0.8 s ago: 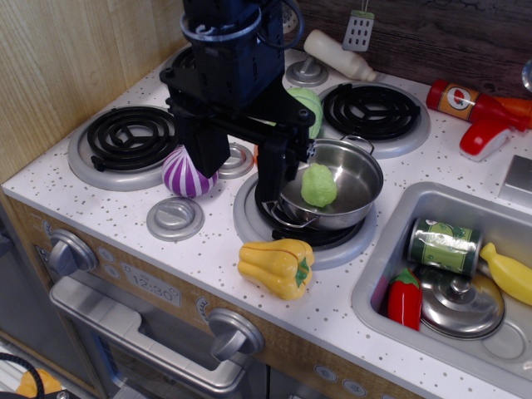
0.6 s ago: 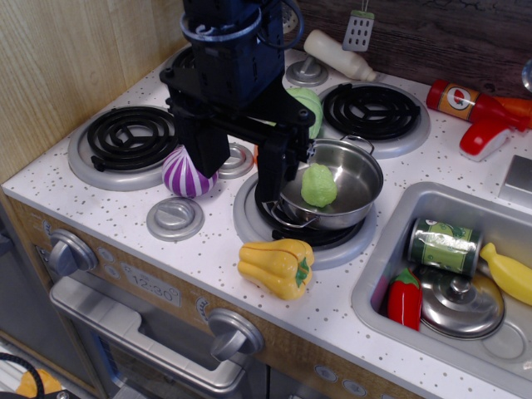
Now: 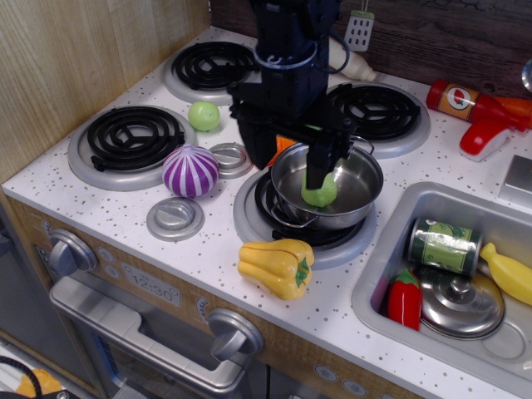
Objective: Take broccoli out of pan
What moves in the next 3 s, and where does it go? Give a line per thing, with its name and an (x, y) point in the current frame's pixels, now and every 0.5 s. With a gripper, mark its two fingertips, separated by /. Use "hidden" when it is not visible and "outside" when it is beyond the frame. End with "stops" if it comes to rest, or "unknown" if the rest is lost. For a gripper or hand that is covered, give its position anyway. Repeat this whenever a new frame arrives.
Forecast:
green toy broccoli: (318, 185) (318, 185) (318, 185) (315, 182) (303, 125) (255, 142) (238, 170)
black gripper: (261, 168)/(314, 189) (284, 161)/(335, 179) (291, 178)/(340, 196) (295, 185)/(336, 203) (282, 135)/(324, 149) (236, 151)/(276, 168) (221, 176)/(258, 195)

